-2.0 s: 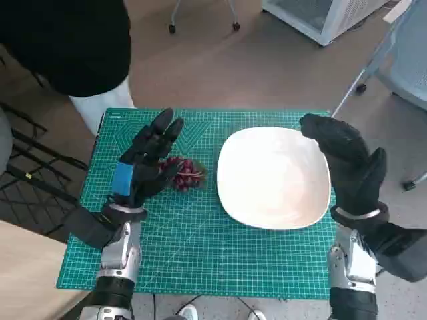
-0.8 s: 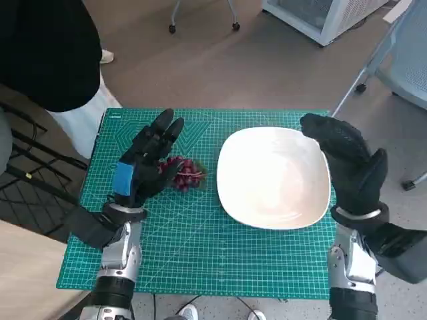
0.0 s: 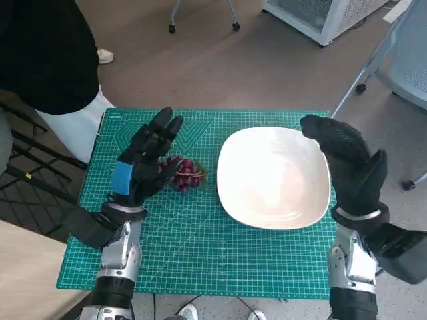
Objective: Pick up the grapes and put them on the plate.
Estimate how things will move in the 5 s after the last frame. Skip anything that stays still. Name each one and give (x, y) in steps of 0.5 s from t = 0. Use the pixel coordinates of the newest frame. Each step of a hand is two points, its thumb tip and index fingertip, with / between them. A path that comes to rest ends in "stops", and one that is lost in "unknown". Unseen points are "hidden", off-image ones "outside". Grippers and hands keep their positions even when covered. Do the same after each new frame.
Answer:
left black-gloved robot hand: (179, 160)/(180, 118) (175, 176)/(178, 114) (173, 192)/(179, 118) (172, 202)/(183, 129) (176, 202)/(187, 133) (181, 201)/(189, 140) (186, 200)/(192, 147) (186, 198)/(193, 149) (185, 196)/(193, 150) (185, 192)/(191, 148) (185, 188)/(189, 147)

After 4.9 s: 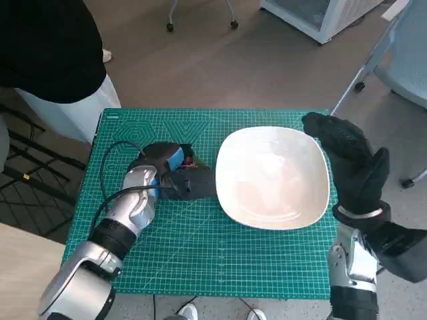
bunch of red grapes: (177, 171) (177, 171) (177, 171) (178, 167) (179, 160) (180, 153) (184, 151) (214, 149) (258, 151) (278, 159) (282, 165)
left black-gloved robot hand: (185, 188)/(189, 147) (183, 187)/(188, 148) (182, 186)/(186, 149) (181, 181)/(187, 145) (179, 174)/(191, 138) (178, 167)/(194, 131) (180, 165)/(198, 129) (210, 162)/(230, 129) (251, 162)/(278, 129) (273, 171)/(300, 137) (276, 176)/(303, 142)
right black-gloved robot hand: (384, 149)/(305, 119) (384, 150)/(305, 120) (383, 150)/(304, 120) (383, 150)/(304, 119) (382, 148)/(304, 118) (381, 147)/(303, 117) (383, 145)/(305, 116) (387, 145)/(307, 115) (399, 148)/(316, 114) (415, 153)/(327, 115) (420, 159)/(331, 119)

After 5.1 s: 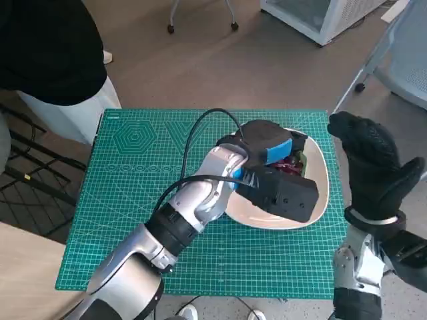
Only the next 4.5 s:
bunch of red grapes: (282, 166) (284, 168) (284, 172) (285, 177) (285, 181) stops
left black-gloved robot hand: (276, 177)/(303, 143) (281, 181)/(308, 143) (274, 172)/(292, 124) (263, 161)/(270, 100) (246, 152)/(240, 85) (207, 155)/(194, 99) (187, 159)/(181, 103) (179, 159)/(173, 105) (177, 163)/(173, 111) (176, 166)/(174, 114)
right black-gloved robot hand: (420, 161)/(331, 119) (415, 159)/(328, 119) (413, 161)/(325, 120) (411, 163)/(324, 122) (408, 164)/(321, 123) (400, 161)/(316, 122) (395, 155)/(312, 118) (392, 149)/(310, 115) stops

